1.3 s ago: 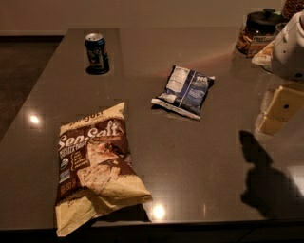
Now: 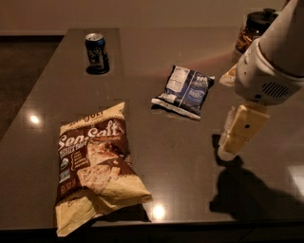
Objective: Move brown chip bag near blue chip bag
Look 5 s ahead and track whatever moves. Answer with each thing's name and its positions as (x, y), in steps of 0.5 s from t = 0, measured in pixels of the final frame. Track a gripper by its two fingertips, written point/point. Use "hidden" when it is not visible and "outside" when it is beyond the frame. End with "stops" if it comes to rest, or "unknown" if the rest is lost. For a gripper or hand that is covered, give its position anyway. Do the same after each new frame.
brown chip bag: (96, 167) (96, 167) (96, 167) (96, 167) (96, 167) (96, 167) (94, 168) (86, 168) (86, 161) (117, 149) (158, 141)
robot gripper: (224, 157)/(220, 81) (210, 169)/(208, 92) (209, 170)/(206, 93) (185, 178)/(192, 99) (151, 184)/(170, 105) (135, 188)/(154, 114) (115, 200)/(135, 130) (108, 200)/(121, 150) (109, 183)/(113, 168) (141, 162)/(144, 152) (184, 148)/(187, 141)

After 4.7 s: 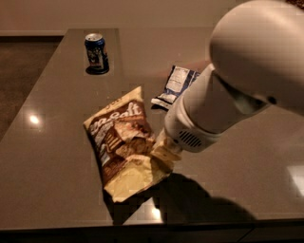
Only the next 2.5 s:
brown chip bag: (127, 145) (174, 139) (200, 134) (213, 130) (216, 135) (217, 140)
robot gripper: (152, 155)/(155, 147) (200, 145)/(204, 137) (229, 139)/(233, 131) (244, 136)/(248, 129) (242, 142)/(252, 125) (237, 148)/(254, 121)

